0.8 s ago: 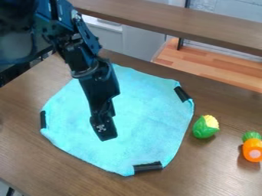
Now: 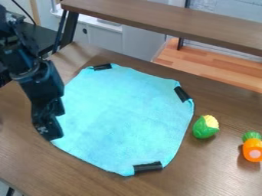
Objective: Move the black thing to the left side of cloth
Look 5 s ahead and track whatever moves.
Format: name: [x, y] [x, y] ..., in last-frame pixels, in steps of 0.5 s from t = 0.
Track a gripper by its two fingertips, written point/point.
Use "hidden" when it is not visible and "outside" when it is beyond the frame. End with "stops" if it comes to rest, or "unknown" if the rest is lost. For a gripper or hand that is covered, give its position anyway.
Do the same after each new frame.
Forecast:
black and white sushi roll: hidden hidden hidden hidden hidden [5, 122] [32, 115] [65, 108] [74, 109] stops
robot gripper: [56, 138]/[57, 117] [24, 127]/[22, 109] outside outside outside [9, 130]/[1, 122] [38, 122]/[26, 113] [70, 117]/[59, 108] [80, 114]/[69, 104] [81, 105]/[74, 95] [74, 93]/[69, 82]

